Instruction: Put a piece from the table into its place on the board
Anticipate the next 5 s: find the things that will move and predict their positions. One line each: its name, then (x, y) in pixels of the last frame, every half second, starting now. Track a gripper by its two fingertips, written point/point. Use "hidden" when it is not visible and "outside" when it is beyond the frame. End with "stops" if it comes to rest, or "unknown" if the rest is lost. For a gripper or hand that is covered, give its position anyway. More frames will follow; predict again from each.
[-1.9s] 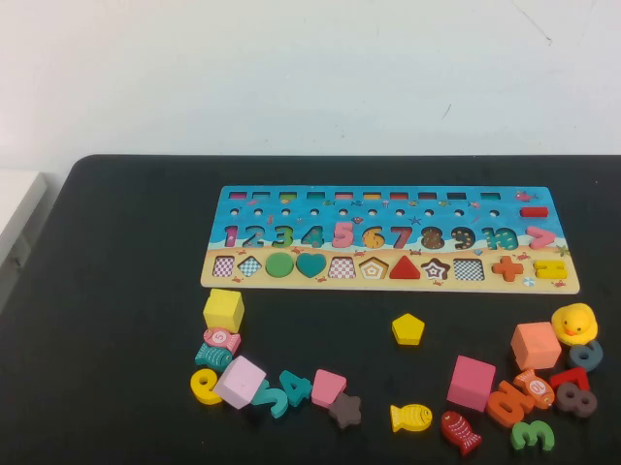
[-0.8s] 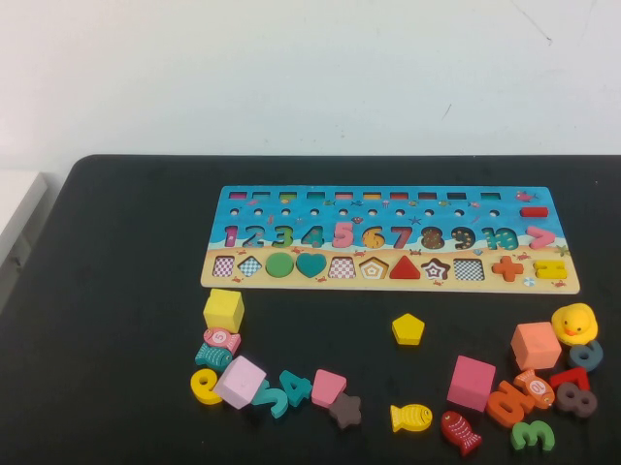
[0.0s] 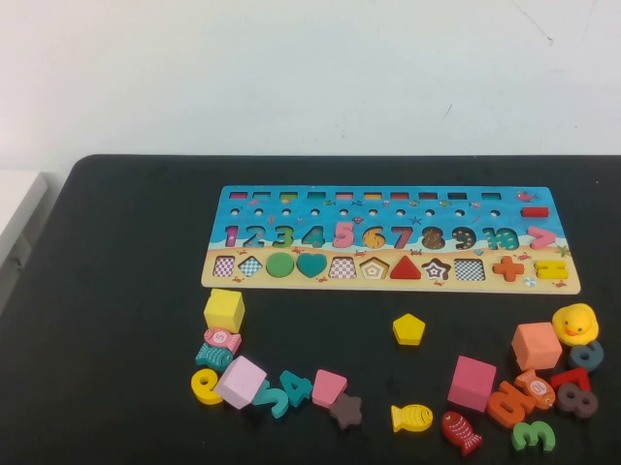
yellow pentagon piece: (408, 329) (408, 329) (408, 329) (408, 329) (408, 329) (408, 329) (407, 330) (407, 330) (404, 327) (382, 280) (371, 258)
black robot gripper: outside outside outside outside outside (392, 329)/(434, 317) (388, 336)/(428, 324) (388, 336)/(424, 325) (386, 333)/(422, 321) (367, 285)/(398, 273) (358, 263)/(387, 251)

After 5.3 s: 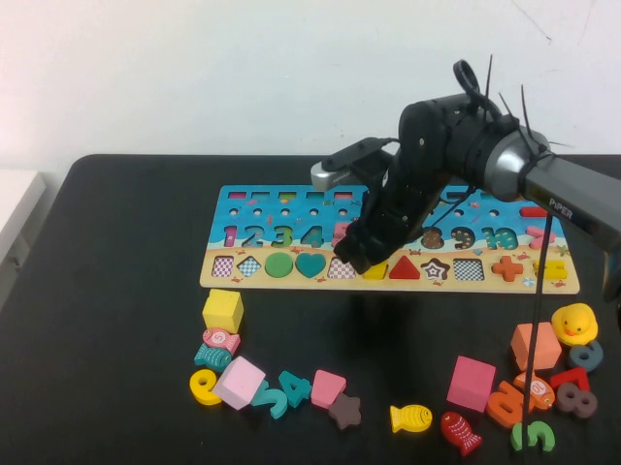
black robot gripper: (361, 271)/(390, 259) (358, 270)/(388, 258) (363, 271)/(392, 259) (360, 271)/(392, 260) (360, 270)/(392, 261) (368, 267)/(390, 260) (377, 265)/(389, 260) outside outside outside outside

